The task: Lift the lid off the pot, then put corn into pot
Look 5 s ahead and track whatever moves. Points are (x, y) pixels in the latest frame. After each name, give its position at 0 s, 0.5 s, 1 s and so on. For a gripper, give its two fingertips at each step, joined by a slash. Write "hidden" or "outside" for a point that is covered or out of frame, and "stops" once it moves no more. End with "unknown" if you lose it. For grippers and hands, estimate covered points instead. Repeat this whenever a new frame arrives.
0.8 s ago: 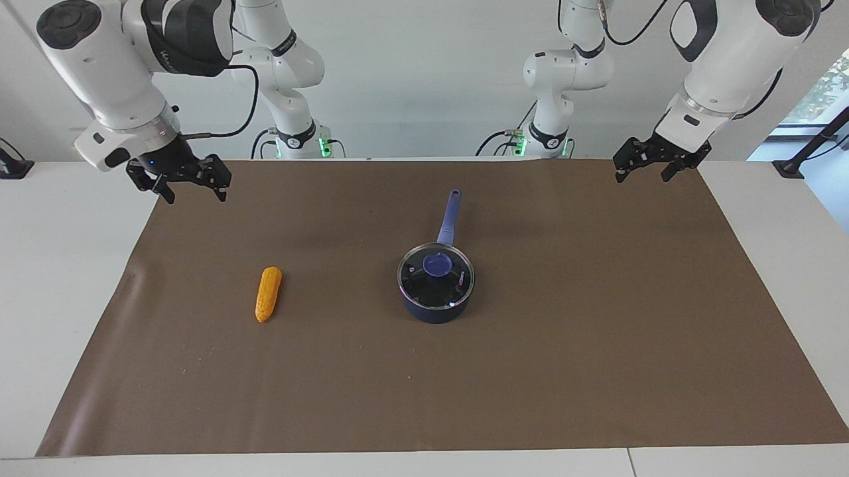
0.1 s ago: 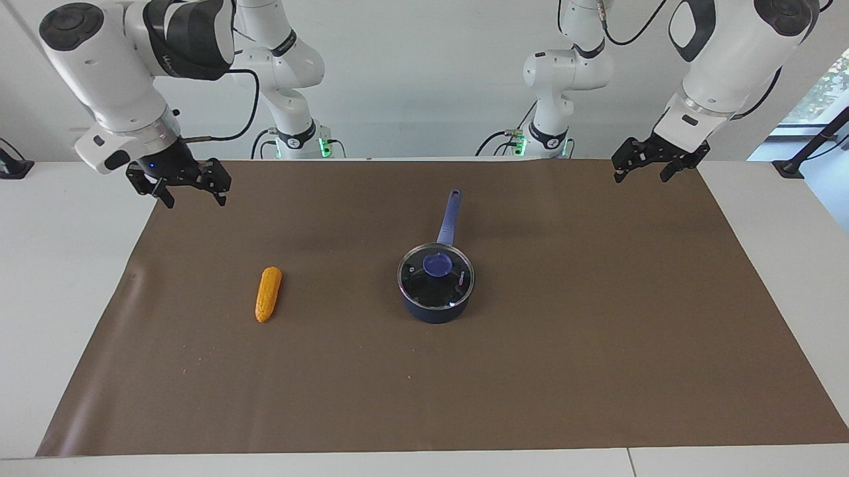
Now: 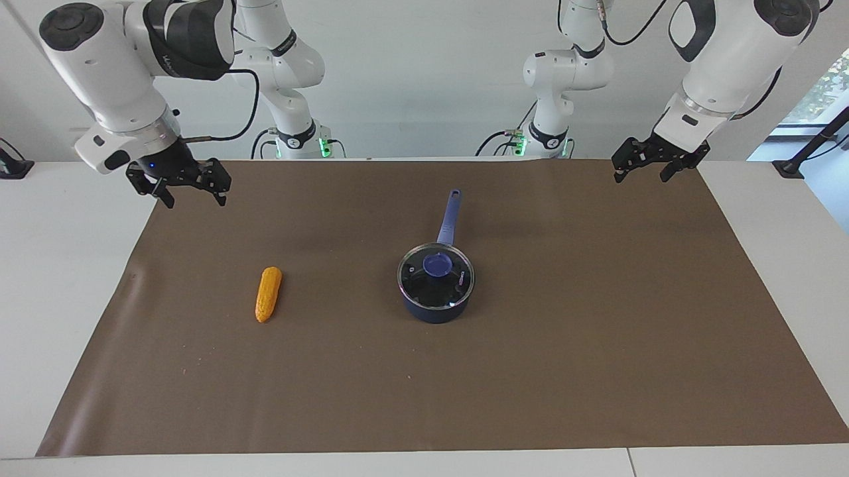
yellow corn cob: (268, 294) (268, 294) (268, 294) (267, 295) (277, 291) (287, 288) (292, 291) (298, 291) (305, 291) (396, 271) (437, 288)
glass lid with blue knob: (435, 276) (435, 276) (435, 276) (435, 276) (435, 276) (435, 276) (436, 276) (438, 274) (473, 263) (588, 257) (626, 260)
robot's left gripper: (616, 182)/(659, 181) (511, 234)/(552, 229) (443, 265)/(483, 260) (427, 270)/(466, 265) (419, 268)/(458, 263) (420, 271)/(457, 265) (424, 272)/(452, 268) (424, 272)/(451, 268) (449, 255)/(477, 250) (578, 252)/(608, 248) (625, 256)/(652, 255)
robot's right gripper: (175, 222)/(223, 220) (231, 267)/(271, 267) (248, 277)/(282, 277) (258, 283)/(279, 283) (263, 277)/(279, 276) (280, 273)/(297, 274) (287, 273)/(304, 274) (293, 273)/(309, 273) (294, 273)/(310, 273) (381, 258)/(399, 257) (427, 281)/(444, 279)

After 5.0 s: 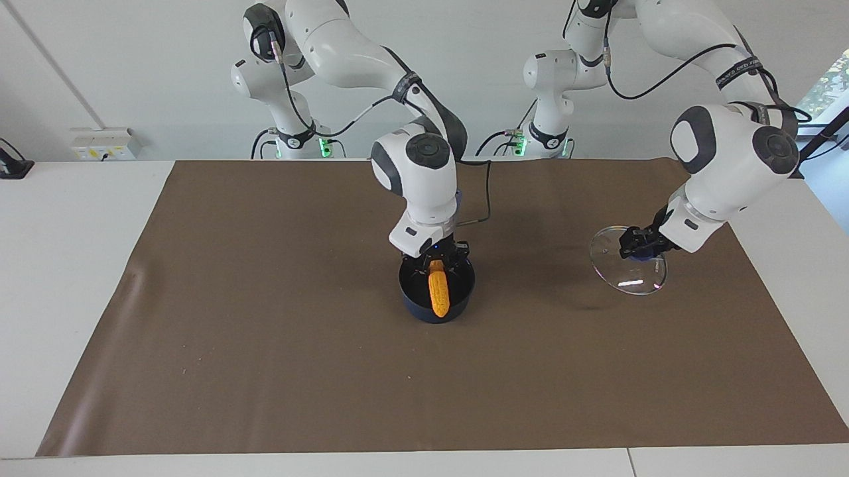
glass lid with blue knob: (627, 260) (632, 268) (634, 274) (632, 277) stops
robot's left gripper: (625, 257)/(651, 256) (631, 265)/(655, 262) (633, 270)/(658, 269) (629, 272)/(653, 272) (625, 273)/(649, 274) (623, 274)/(660, 276) (634, 223)/(676, 223) (626, 186)/(667, 185) stops
robot's right gripper: (428, 282)/(444, 280) (431, 278)/(447, 277) (428, 270)/(444, 269) (425, 271)/(440, 271) (422, 270)/(444, 270) (397, 272)/(437, 273) (275, 274)/(323, 275) (186, 195)/(241, 198) (185, 198)/(234, 197) stops

